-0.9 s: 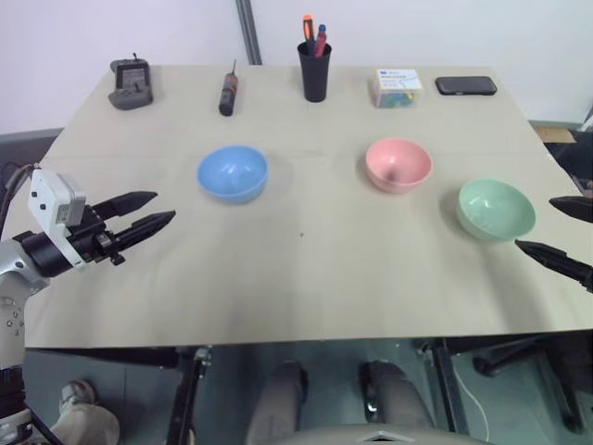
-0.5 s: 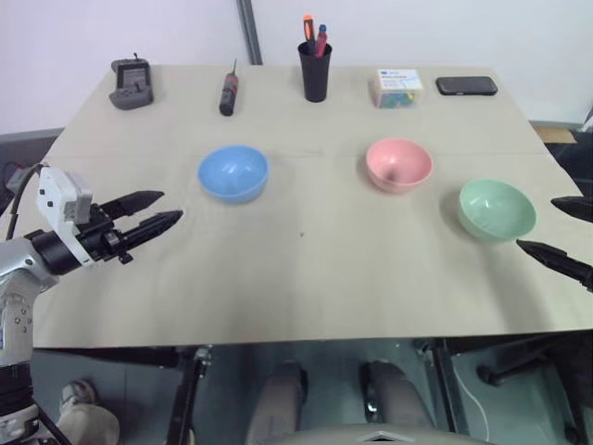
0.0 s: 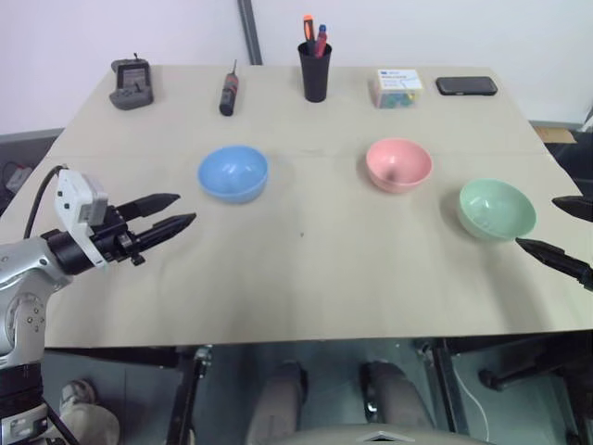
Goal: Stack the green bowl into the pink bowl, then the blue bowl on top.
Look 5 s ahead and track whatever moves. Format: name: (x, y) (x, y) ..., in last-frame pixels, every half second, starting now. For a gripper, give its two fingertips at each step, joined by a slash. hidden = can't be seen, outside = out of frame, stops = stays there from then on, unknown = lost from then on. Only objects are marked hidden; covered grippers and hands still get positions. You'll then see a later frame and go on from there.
pink bowl: (398, 165) (398, 165) (397, 164) (372, 180) (330, 208) (316, 210) stops
green bowl: (496, 210) (496, 210) (496, 210) (494, 209) (490, 206) (494, 207) (488, 204) (490, 197) (402, 201) (313, 206) (313, 207)
left gripper: (181, 196)/(196, 215) (256, 209)/(263, 236) (243, 209)/(263, 243) (228, 200)/(258, 234) (225, 200)/(258, 234) (240, 201)/(269, 240) (288, 197)/(302, 246) (285, 204)/(298, 254) (251, 205)/(273, 248) (216, 206)/(247, 242) (219, 181)/(238, 210)
right gripper: (551, 199)/(515, 239) (498, 206)/(465, 234) (393, 171)/(373, 204) (352, 190)/(340, 216) (320, 229)/(314, 243) (331, 206)/(324, 238) (456, 197)/(429, 214) (466, 197)/(458, 210) (387, 194)/(377, 222) (308, 190)/(296, 234) (339, 153)/(317, 203)

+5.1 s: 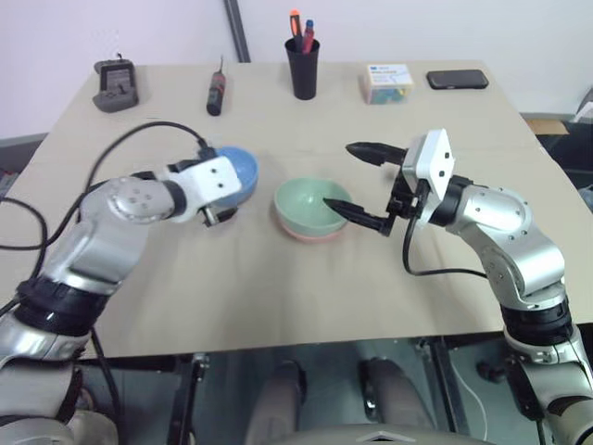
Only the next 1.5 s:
blue bowl: (222, 176) (228, 172) (302, 135) (310, 195)
left gripper: (225, 178)/(239, 206) (232, 178)/(240, 196) (298, 169)/(309, 182) (300, 146)/(309, 182)
right gripper: (346, 146)/(322, 198) (368, 159)/(344, 210) (423, 188)/(395, 231) (426, 194)/(397, 235)

